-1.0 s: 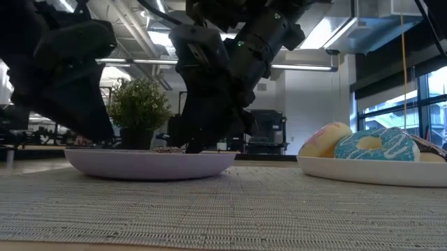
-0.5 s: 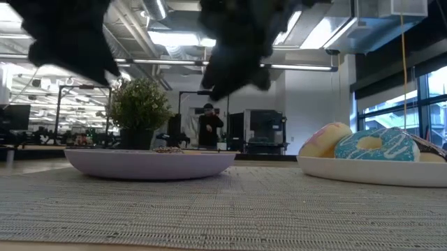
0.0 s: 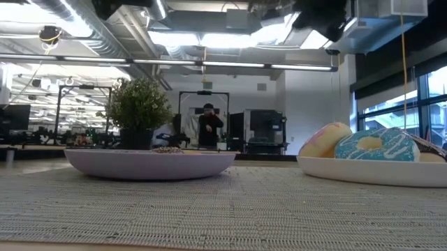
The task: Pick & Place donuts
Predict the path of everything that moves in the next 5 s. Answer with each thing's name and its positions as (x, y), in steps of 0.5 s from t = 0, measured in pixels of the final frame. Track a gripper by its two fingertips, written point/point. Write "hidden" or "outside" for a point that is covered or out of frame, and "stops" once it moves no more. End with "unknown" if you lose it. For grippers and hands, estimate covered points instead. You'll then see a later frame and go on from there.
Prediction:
robot's left gripper: (153, 3)/outside (142, 34)/(141, 22) (137, 31)/(136, 19) (124, 22)/(119, 7) (110, 28)/(105, 15) (114, 38)/(109, 24) (118, 62)/(113, 50) stops
robot's right gripper: (291, 20)/(290, 35) outside/(338, 4) outside outside outside outside/(391, 1) outside/(389, 8) (403, 18)/(384, 31) (403, 36)/(385, 46) stops

